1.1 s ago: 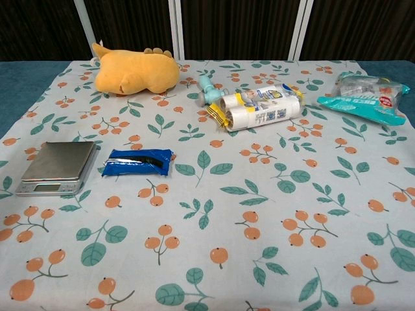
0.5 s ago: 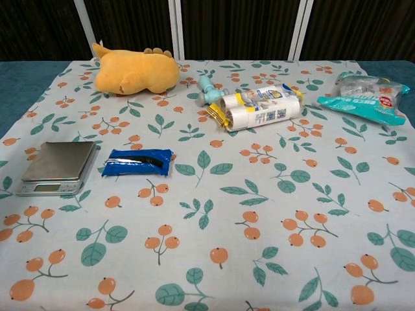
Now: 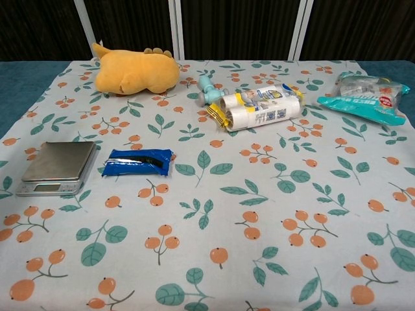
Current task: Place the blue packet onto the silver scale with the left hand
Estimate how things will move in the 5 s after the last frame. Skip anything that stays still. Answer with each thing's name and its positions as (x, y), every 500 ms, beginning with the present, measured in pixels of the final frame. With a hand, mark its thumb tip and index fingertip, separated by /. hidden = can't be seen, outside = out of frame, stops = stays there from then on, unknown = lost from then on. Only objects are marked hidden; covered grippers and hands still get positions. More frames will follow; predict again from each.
blue packet: (137, 163) (137, 163) (137, 163) (137, 163) (137, 163) (137, 162) (118, 142) (64, 132) (45, 147) (52, 152) (52, 152)
left robot hand: outside outside (82, 147)/(121, 89) (114, 166)/(147, 116) (127, 178)/(156, 138) (135, 173)/(154, 147) (117, 151)/(133, 127) (61, 142)/(81, 118) (40, 156)/(62, 132) (41, 159)/(72, 127) (33, 148)/(73, 102)

